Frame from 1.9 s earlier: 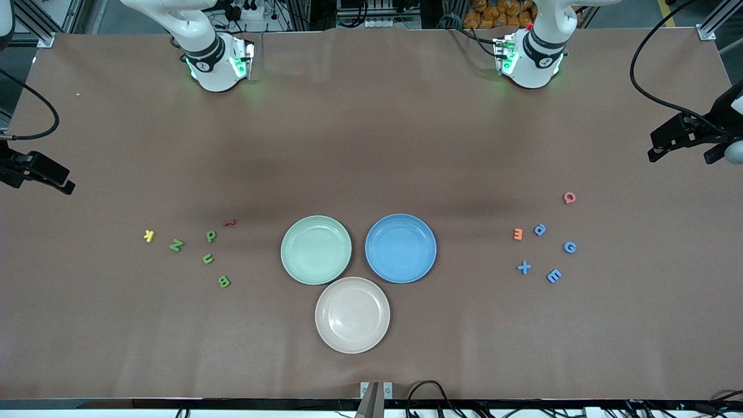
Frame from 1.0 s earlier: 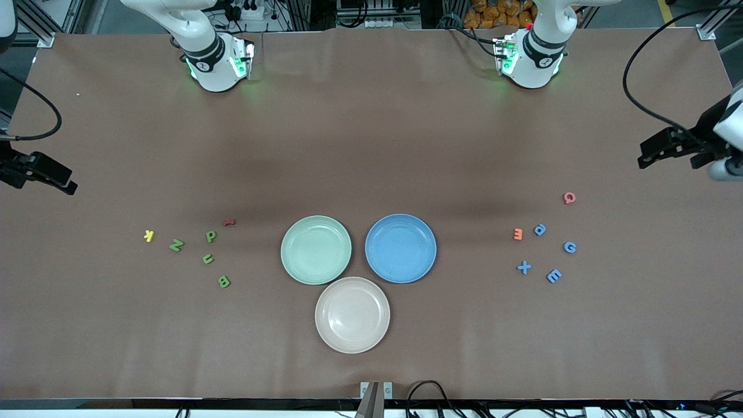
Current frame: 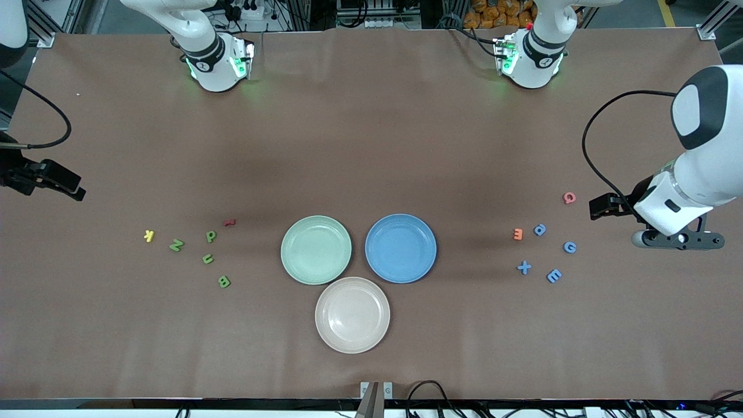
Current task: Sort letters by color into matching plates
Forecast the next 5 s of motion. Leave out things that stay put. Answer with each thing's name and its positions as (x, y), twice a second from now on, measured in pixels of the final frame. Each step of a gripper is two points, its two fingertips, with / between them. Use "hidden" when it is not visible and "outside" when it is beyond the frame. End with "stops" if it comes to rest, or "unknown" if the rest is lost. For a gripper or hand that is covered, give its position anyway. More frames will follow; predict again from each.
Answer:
robot's left gripper: (593, 217)/(635, 218) (580, 235)/(617, 229) (542, 251)/(572, 238) (526, 265)/(552, 249) (518, 267)/(539, 247) (519, 271)/(538, 250) (518, 276)/(535, 254) (515, 276)/(532, 254) (518, 273)/(525, 265) (518, 274)/(525, 266) (515, 280)/(522, 271)
robot's right gripper: (36, 192)/(82, 197) (38, 188)/(84, 193) (65, 203)/(108, 207) (108, 221)/(145, 225) (152, 239)/(184, 249) (179, 254)/(206, 268) (202, 261)/(224, 278) (216, 258)/(231, 281) (211, 262)/(224, 287) (217, 264)/(230, 288) (219, 264)/(231, 287)

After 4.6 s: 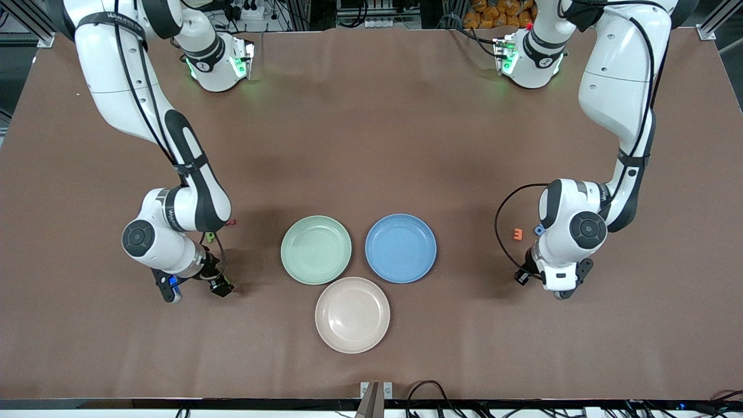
robot's left gripper: (518, 275)/(525, 267) (514, 280)/(521, 272) (472, 266)/(483, 261) (436, 250)/(446, 245) (411, 242)/(422, 239) (393, 243)/(406, 240) (388, 249)/(418, 241) (424, 254)/(455, 248) (454, 260)/(486, 254) (483, 258)/(515, 255) (504, 255)/(537, 255)
robot's right gripper: (217, 263)/(230, 288) (220, 265)/(232, 287) (223, 271)/(230, 284) (224, 274)/(229, 283) (224, 274)/(229, 283) (223, 275)/(230, 282) (223, 272)/(233, 277) (240, 263)/(250, 267) (270, 251)/(281, 254) (298, 237)/(310, 239) (286, 236)/(317, 240)

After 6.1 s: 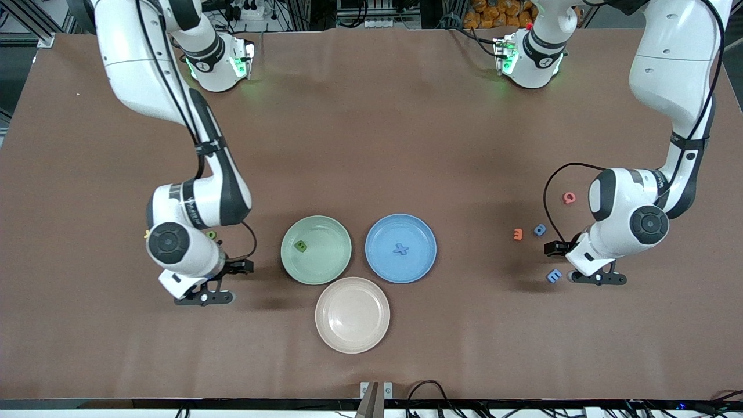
robot's left gripper: (549, 253)/(581, 255) (554, 252)/(585, 254) (555, 249)/(586, 251) (559, 248)/(588, 249) (566, 249)/(578, 250) (566, 250)/(577, 250) (558, 255)/(569, 256) (537, 257)/(548, 257) (508, 253)/(519, 253) (478, 248)/(490, 247) (451, 241)/(462, 240)
robot's right gripper: (210, 273)/(244, 272) (180, 277)/(214, 272) (183, 273)/(215, 265) (189, 270)/(220, 259) (194, 265)/(223, 253) (197, 261)/(226, 250) (191, 261)/(220, 255) (197, 256)/(225, 257) stops

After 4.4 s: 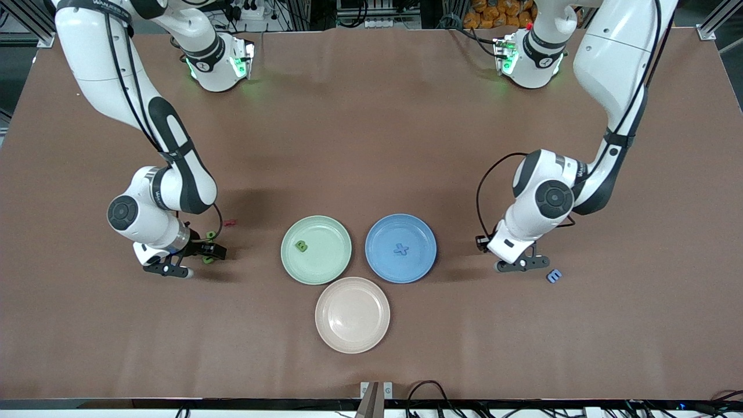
robot's left gripper: (485, 249)/(496, 248) (456, 243)/(467, 241) (440, 239)/(452, 238) (422, 232)/(434, 232) (405, 232)/(417, 232) (403, 236)/(429, 237) (439, 249)/(471, 251) (483, 255)/(515, 258) (501, 248)/(533, 253) (518, 241)/(550, 248) (529, 236)/(560, 247)
robot's right gripper: (196, 252)/(223, 256) (201, 254)/(223, 257) (202, 255)/(221, 258) (204, 257)/(219, 259) (203, 258)/(216, 260) (201, 258)/(212, 261) (200, 259)/(210, 261) (198, 261)/(208, 263) (201, 262)/(212, 264) (223, 259)/(233, 261) (250, 256)/(260, 258)

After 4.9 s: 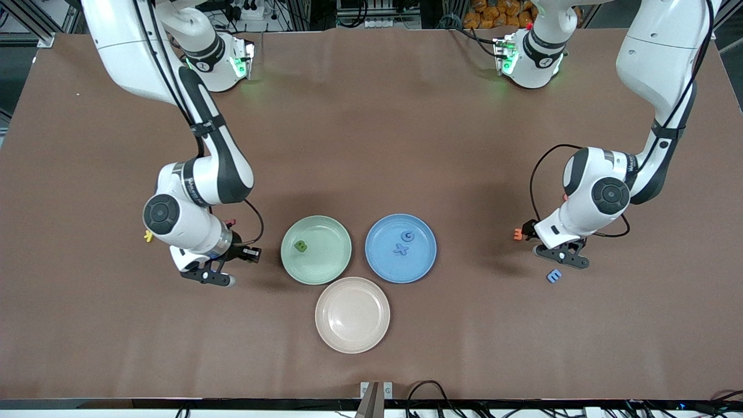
robot's left gripper: (528, 238)/(559, 247) (533, 233)/(562, 249) (528, 221)/(553, 240) (530, 219)/(555, 237) (531, 223)/(556, 241) (528, 225)/(554, 242) (530, 227)/(553, 242) (539, 233)/(547, 238) (538, 233)/(546, 238) (537, 240)/(545, 244) (506, 246)/(515, 249)
robot's right gripper: (247, 257)/(258, 259) (276, 248)/(287, 249) (292, 248)/(303, 249) (284, 247)/(310, 250) (258, 257)/(288, 259) (209, 270)/(241, 271) (168, 267)/(197, 273) (153, 255)/(180, 266) (156, 249)/(181, 262) (155, 242)/(179, 256) (158, 239)/(181, 252)

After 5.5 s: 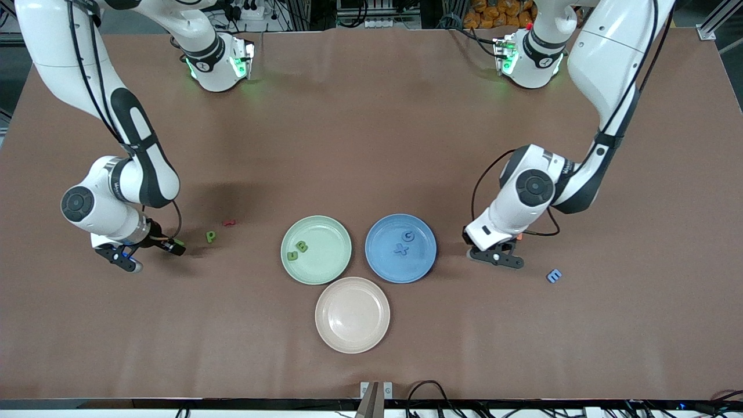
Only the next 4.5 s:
robot's left gripper: (472, 248)/(482, 250) (439, 246)/(449, 247) (417, 243)/(426, 244) (412, 246)/(432, 247) (451, 266)/(482, 267) (498, 276)/(531, 282) (537, 278)/(571, 286) (559, 273)/(591, 287) (548, 259)/(575, 279) (539, 254)/(564, 277)
robot's right gripper: (163, 240)/(182, 251) (167, 241)/(184, 251) (170, 242)/(183, 249) (171, 243)/(180, 248) (175, 245)/(184, 248) (179, 249)/(190, 251) (210, 249)/(220, 252) (251, 244)/(262, 246) (285, 238)/(297, 240) (294, 240)/(310, 242)

